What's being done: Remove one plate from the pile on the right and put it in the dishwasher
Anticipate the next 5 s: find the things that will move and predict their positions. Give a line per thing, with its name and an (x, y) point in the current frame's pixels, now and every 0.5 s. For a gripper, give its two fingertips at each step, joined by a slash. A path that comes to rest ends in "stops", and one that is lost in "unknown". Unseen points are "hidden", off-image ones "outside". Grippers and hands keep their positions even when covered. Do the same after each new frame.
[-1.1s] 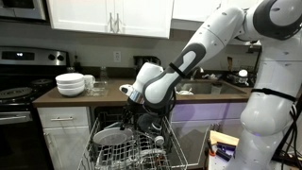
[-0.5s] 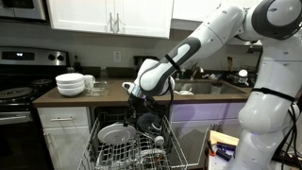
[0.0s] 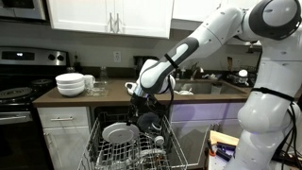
white plate: (120, 133) (123, 134) (124, 135) (122, 135) (119, 133) (118, 133) (120, 134) (122, 136) (122, 138) (120, 140) (119, 142)
gripper: (128, 124)/(128, 125) (130, 125)/(130, 126) (128, 127)/(128, 128) (126, 127)/(126, 128) (122, 125)/(122, 125) (122, 124)/(122, 125) (123, 125)/(124, 125) (125, 127)/(125, 127) (124, 129)/(124, 129) (123, 130)/(123, 130) (121, 132)/(121, 132)

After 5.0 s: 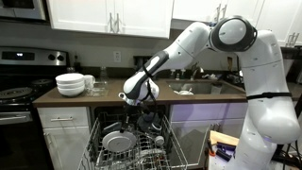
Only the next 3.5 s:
white plate: (119, 142) (119, 144) (118, 146) (117, 148) stops
gripper: (121, 132)/(121, 132) (120, 135)/(120, 135) (120, 136)/(120, 136) (122, 135)/(122, 136) (122, 130)/(122, 136) (119, 123)/(122, 131) (118, 115)/(123, 126) (121, 113)/(129, 124)

